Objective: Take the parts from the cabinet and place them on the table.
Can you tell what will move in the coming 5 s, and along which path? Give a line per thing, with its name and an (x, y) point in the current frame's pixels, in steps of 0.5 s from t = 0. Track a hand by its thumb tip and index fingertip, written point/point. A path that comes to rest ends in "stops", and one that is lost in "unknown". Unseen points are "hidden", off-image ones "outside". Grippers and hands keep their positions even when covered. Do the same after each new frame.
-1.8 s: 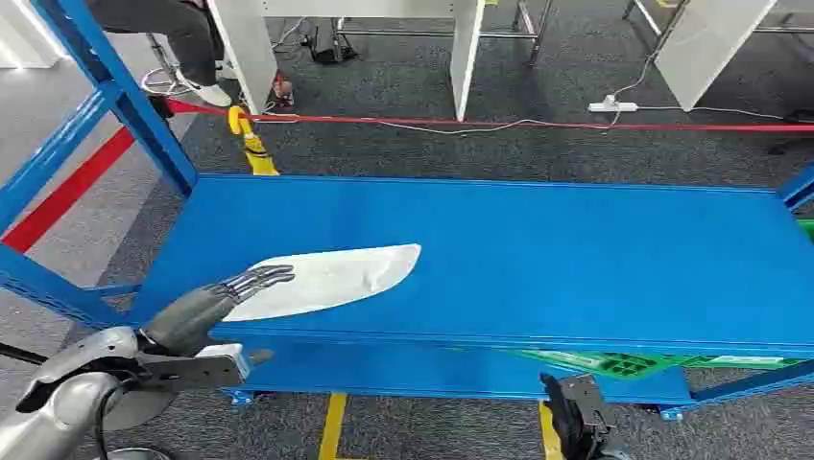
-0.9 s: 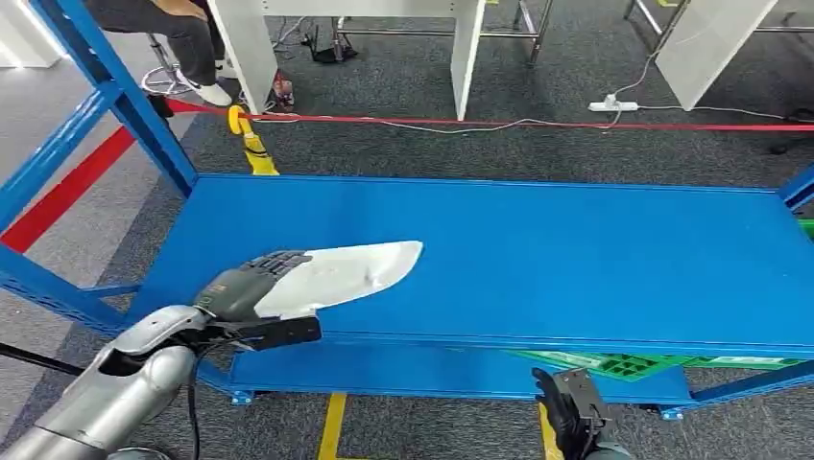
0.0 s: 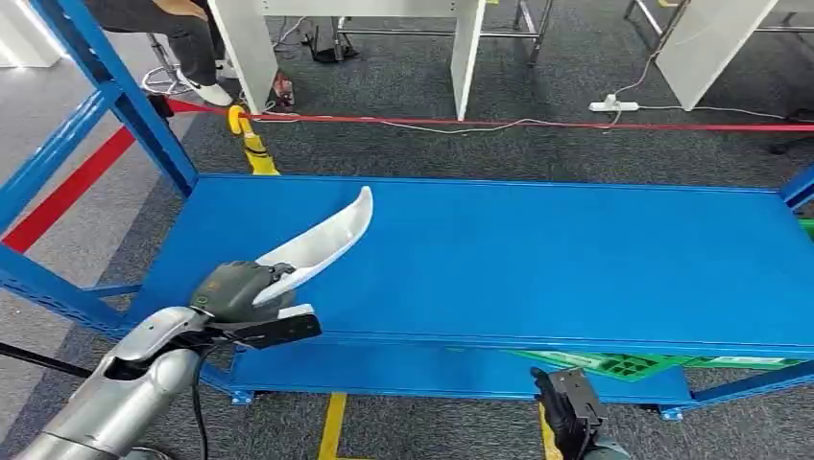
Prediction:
white curved plastic part: (313, 249) (319, 247) (334, 266) (337, 281) (296, 286) (259, 296) (257, 294) (252, 293) (248, 294) (251, 293) (255, 290)
left robot hand: (293, 294)/(295, 269) (304, 292)/(298, 268) (319, 319)/(306, 296) (324, 341)/(305, 319) (291, 348)/(267, 327) (261, 357)/(226, 338) (260, 352)/(226, 333) (256, 347)/(222, 329) (252, 345)/(218, 328) (254, 342)/(221, 326) (259, 339)/(226, 322)
right robot hand: (538, 396)/(533, 369) (539, 395)/(535, 367) (558, 403)/(554, 374) (573, 414)/(569, 385) (572, 434)/(569, 410) (572, 441)/(568, 416) outside outside outside outside outside

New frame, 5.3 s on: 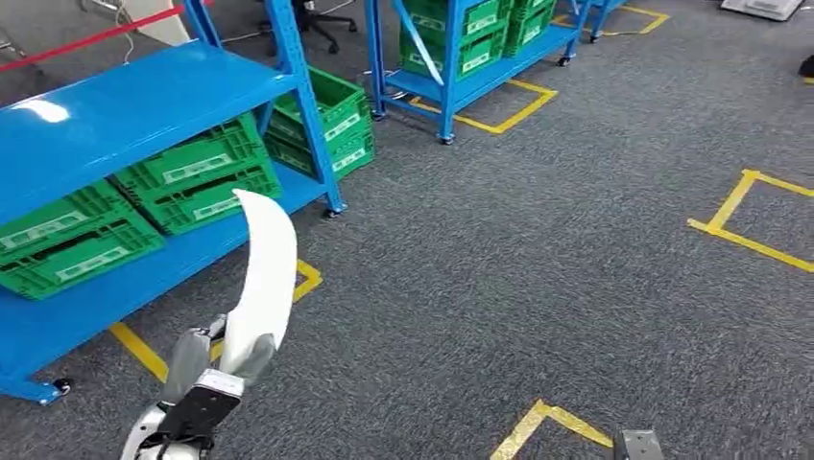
white curved plastic part: (262, 287) (265, 286) (272, 288) (282, 287) (287, 283) (291, 281) stops
left robot hand: (267, 335)/(233, 319) (268, 334)/(235, 318) (272, 334)/(239, 318) (279, 335)/(247, 316) (284, 332)/(251, 313) stops

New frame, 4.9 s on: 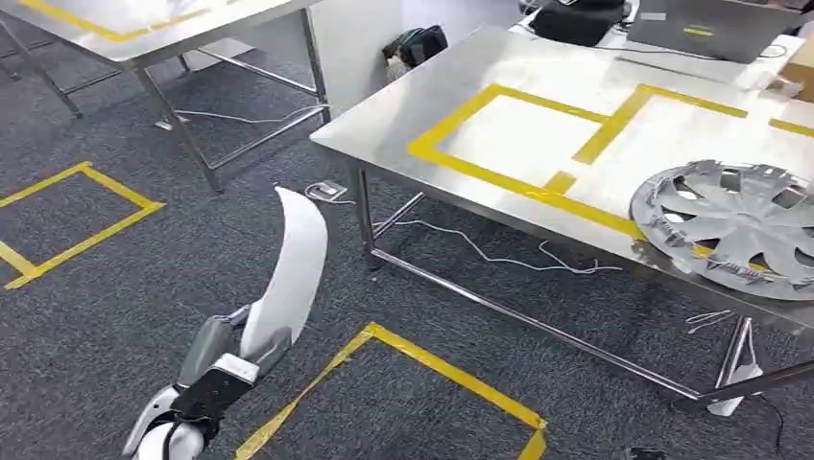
white curved plastic part: (291, 278) (294, 276) (300, 268) (285, 234) (281, 217) (296, 215) (306, 222) (315, 230) (322, 233) (275, 230) (299, 198)
left robot hand: (286, 328)/(256, 309) (287, 327)/(258, 308) (293, 320)/(263, 300) (283, 287)/(253, 268) (280, 267)/(252, 250) (297, 265)/(273, 244) (305, 273)/(293, 249) (313, 282)/(312, 254) (320, 299)/(327, 231) (298, 305)/(282, 233) (243, 305)/(211, 246)

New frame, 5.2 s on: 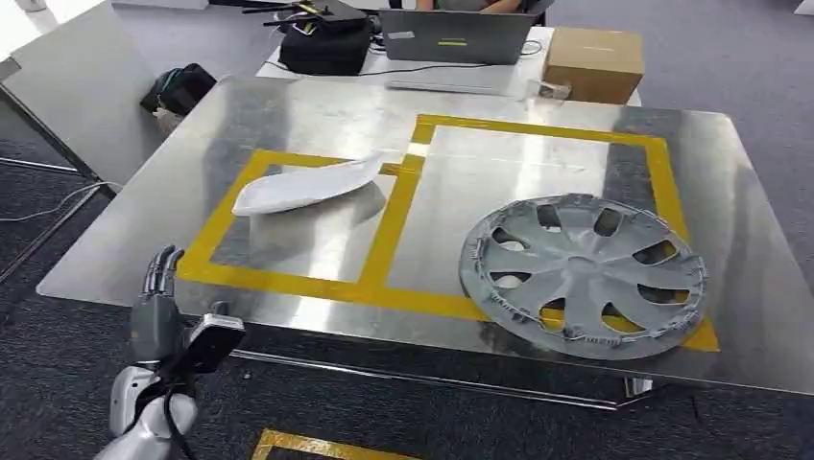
white curved plastic part: (309, 186) (307, 160) (328, 138) (351, 117) (382, 99) (455, 83) (560, 79) (660, 90) (740, 109) hidden hidden
left robot hand: (221, 305)/(182, 252) (149, 318)/(101, 275) (116, 365)/(81, 342) outside outside outside outside outside outside outside outside

